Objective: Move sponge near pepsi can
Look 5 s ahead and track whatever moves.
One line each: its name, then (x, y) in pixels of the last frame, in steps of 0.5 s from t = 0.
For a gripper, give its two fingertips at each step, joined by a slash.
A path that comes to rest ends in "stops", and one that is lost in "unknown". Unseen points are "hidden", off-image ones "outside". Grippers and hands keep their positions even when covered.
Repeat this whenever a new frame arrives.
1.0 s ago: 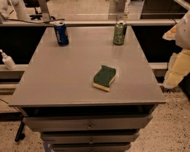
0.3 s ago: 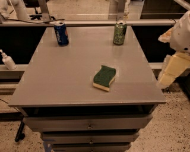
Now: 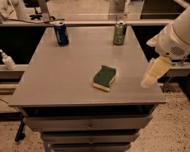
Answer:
green and yellow sponge: (104, 78) (104, 78) (104, 78) (104, 78) (104, 78) (103, 79) (104, 73) (107, 65) (105, 60) (99, 53) (92, 45)
robot gripper: (144, 85)/(148, 43) (126, 85)/(134, 50) (113, 87)/(124, 56) (105, 88)/(118, 59) (100, 91)/(112, 65) (100, 88)/(107, 70) (102, 82)/(107, 67) (105, 73)/(110, 58) (103, 68)/(108, 54) (97, 60)/(102, 47) (91, 51)/(95, 40)

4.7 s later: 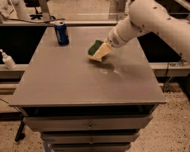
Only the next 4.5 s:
green and yellow sponge: (97, 51) (90, 43) (82, 38) (78, 38) (75, 39) (74, 39) (75, 40) (76, 41) (76, 43) (77, 43)
robot gripper: (95, 57)/(100, 45) (88, 48)/(93, 37) (80, 44)/(85, 33) (76, 44)/(81, 33) (73, 44)/(78, 34) (72, 44)/(77, 34) (71, 44)/(78, 33) (74, 48)/(83, 35) (77, 52)/(88, 38) (79, 55)/(92, 40)

